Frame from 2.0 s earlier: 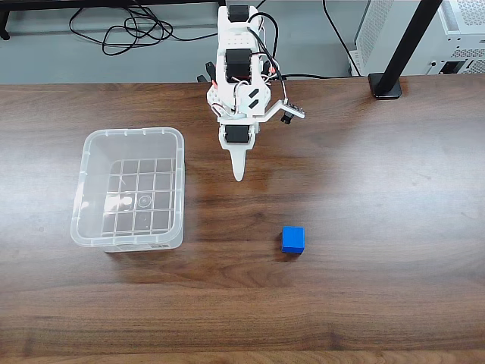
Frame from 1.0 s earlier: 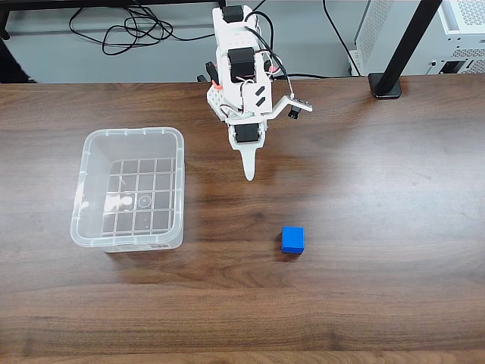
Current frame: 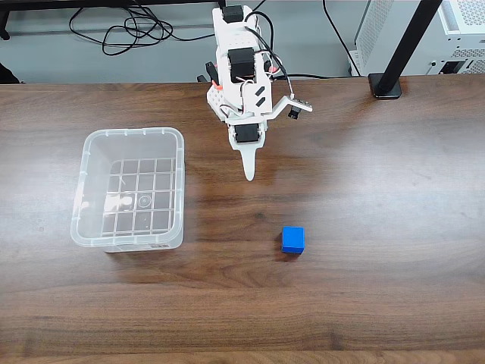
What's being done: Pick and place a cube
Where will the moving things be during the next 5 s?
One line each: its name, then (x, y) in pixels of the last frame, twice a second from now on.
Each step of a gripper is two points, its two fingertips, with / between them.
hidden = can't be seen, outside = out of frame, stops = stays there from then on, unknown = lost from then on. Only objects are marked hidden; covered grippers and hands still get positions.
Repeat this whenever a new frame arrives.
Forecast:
blue cube: (293, 240) (293, 240) (293, 240) (293, 240) (293, 240) (293, 240) (293, 240) (292, 238) (281, 228) (229, 211) (177, 194)
white robot gripper: (250, 179)/(250, 175) (255, 183)/(258, 175) (261, 188)/(266, 175) (268, 221)/(270, 196) (297, 258)/(295, 221) (297, 269)/(297, 229) (286, 265)/(290, 231) (288, 254)/(291, 230) (277, 241)/(280, 222) (218, 223)/(228, 203) (159, 205)/(175, 185)

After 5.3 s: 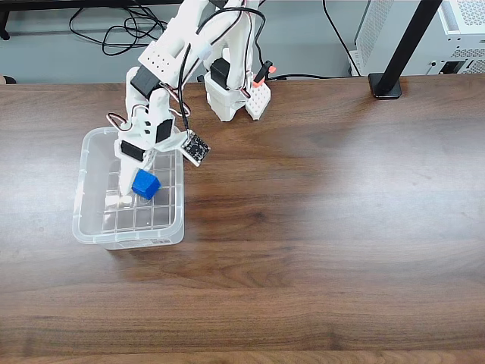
white robot gripper: (124, 194)/(144, 174) (117, 175)/(146, 152) (242, 192)/(242, 174) (273, 162)/(272, 155) (256, 169)/(256, 164) (249, 174)/(249, 170) (249, 173)/(249, 169) (247, 172)/(247, 168) stops

